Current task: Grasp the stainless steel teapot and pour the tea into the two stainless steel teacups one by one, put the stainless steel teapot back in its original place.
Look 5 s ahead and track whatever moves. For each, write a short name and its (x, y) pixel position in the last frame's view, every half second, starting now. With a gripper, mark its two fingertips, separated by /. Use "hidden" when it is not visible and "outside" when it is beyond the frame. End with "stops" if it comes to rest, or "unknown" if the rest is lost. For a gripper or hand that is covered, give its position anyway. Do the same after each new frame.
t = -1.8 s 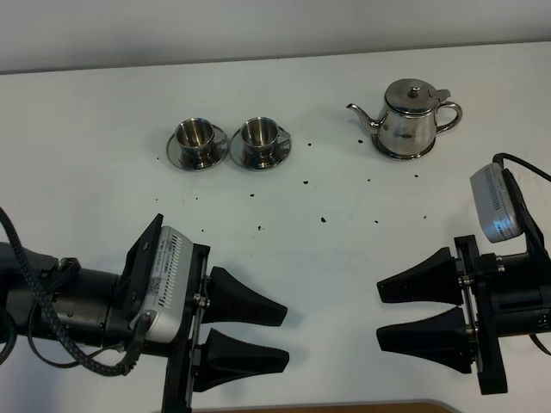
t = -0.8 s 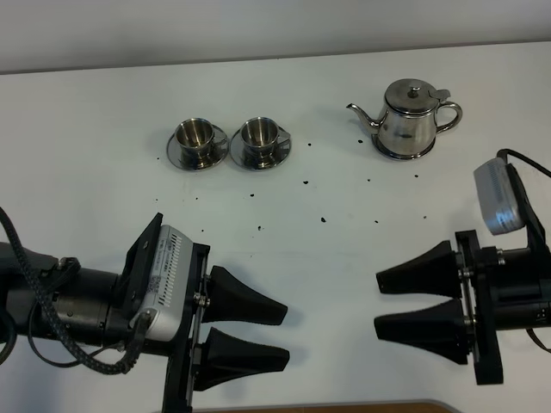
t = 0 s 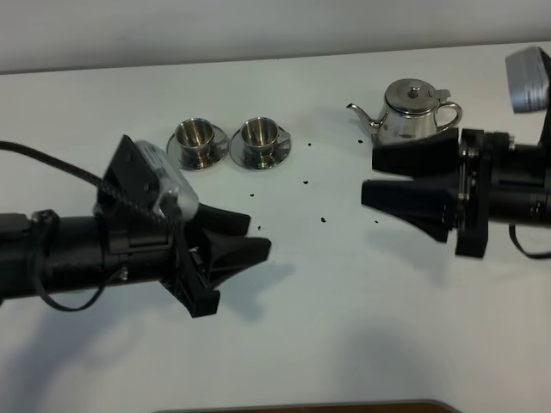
left gripper: (249, 225)/(269, 250) (148, 259)/(176, 276) outside outside outside outside outside outside outside outside outside
right gripper: (362, 193)/(373, 158) (366, 166)/(379, 142) (380, 168)/(397, 146) (381, 169)/(399, 146) (381, 169)/(399, 146) (381, 164)/(398, 141) (378, 144)/(396, 117) (381, 127)/(398, 98) (405, 124)/(416, 99) (429, 121)/(434, 100) (441, 123)/(443, 96)

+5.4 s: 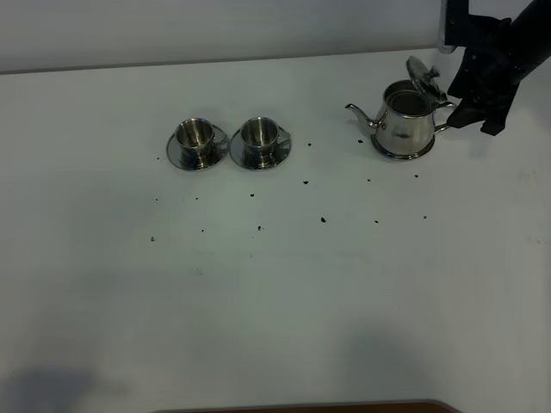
right gripper: (449, 124)/(450, 93) (450, 130)/(453, 101) (451, 136)/(456, 108) (446, 144)/(453, 119) (438, 152)/(448, 130) (437, 148)/(442, 126) (436, 143)/(436, 122) (434, 141)/(430, 122) (429, 146)/(430, 129) (428, 143)/(431, 129) (429, 142)/(434, 130)

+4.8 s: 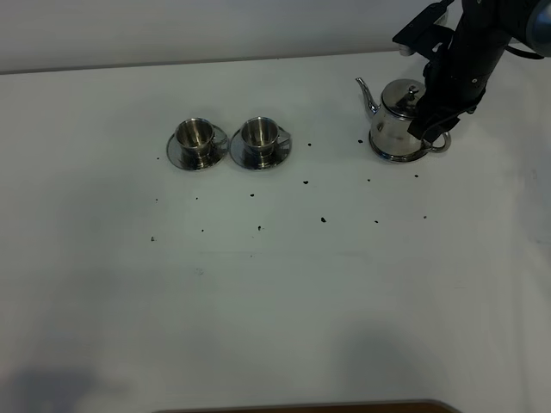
stainless steel teapot: (404, 119) (404, 119) (402, 118) (402, 119) (402, 118) (373, 113) (334, 107) (315, 108) (319, 114) stops
right gripper: (428, 140)/(432, 128) (431, 145)/(436, 134) (430, 145)/(436, 135) (430, 145)/(436, 135) (430, 144)/(436, 134) (404, 138)/(408, 129) (368, 132)/(373, 123) (354, 125)/(358, 117) (359, 120)/(363, 112) (360, 115)/(362, 107) (359, 108)/(362, 100)

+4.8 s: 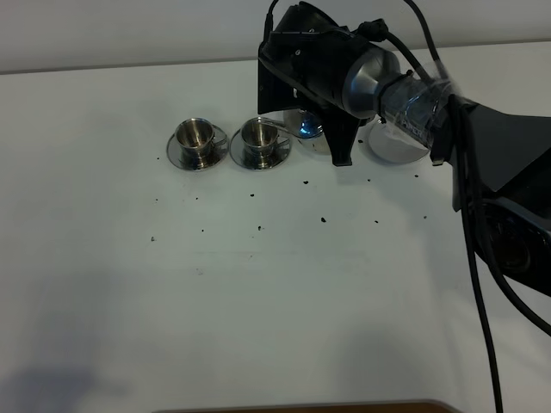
stainless steel teapot: (319, 114) (318, 110) (316, 106) (313, 109) (310, 104) (309, 100) (308, 99) (307, 98) (307, 96) (306, 93) (302, 91)
right gripper: (359, 111)/(362, 103) (359, 104)/(362, 97) (358, 98)/(360, 90) (355, 98)/(357, 90) (352, 91)/(355, 83) (350, 87)/(353, 80) (348, 86)/(351, 78) (346, 84)/(348, 76) (345, 80)/(347, 72) (345, 75)/(347, 68) (341, 72)/(343, 65)

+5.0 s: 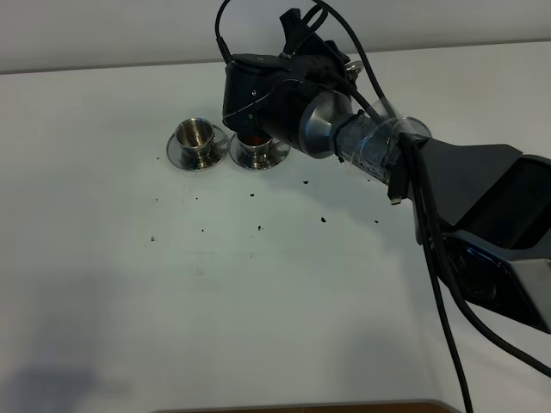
stainless steel teapot: (302, 91) (302, 93) (302, 94) (297, 98) (289, 95) (272, 114) (279, 157) (258, 135) (244, 100) (244, 93) (247, 92)
right gripper: (341, 72)/(343, 65) (341, 77)/(343, 69) (341, 81)/(343, 73) (338, 89)/(341, 81) (330, 98)/(334, 91) (308, 138)/(313, 130) (313, 183)/(318, 174) (293, 160)/(299, 151) (286, 106)/(289, 98) (285, 91)/(288, 82) (284, 83)/(287, 75)

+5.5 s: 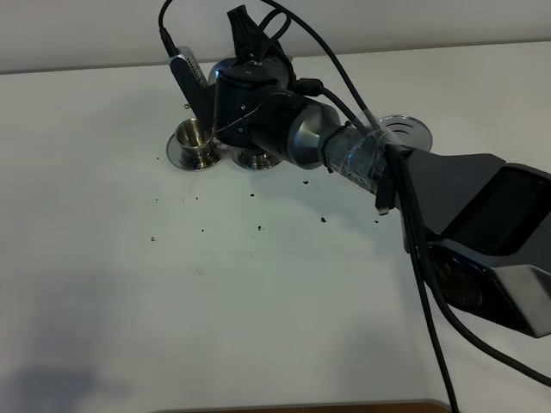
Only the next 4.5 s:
stainless steel teapot: (250, 91) (252, 93) (251, 91) (249, 88) (247, 85) (245, 81) (244, 76) (242, 73) (239, 69) (238, 67)
right gripper: (284, 76)/(287, 68) (282, 73)/(284, 66) (278, 69)/(281, 61) (274, 64)/(277, 56) (271, 59)/(273, 51) (268, 52)/(271, 45) (265, 45)/(268, 38) (262, 39)/(265, 32) (257, 34)/(260, 27) (254, 31)/(257, 23)

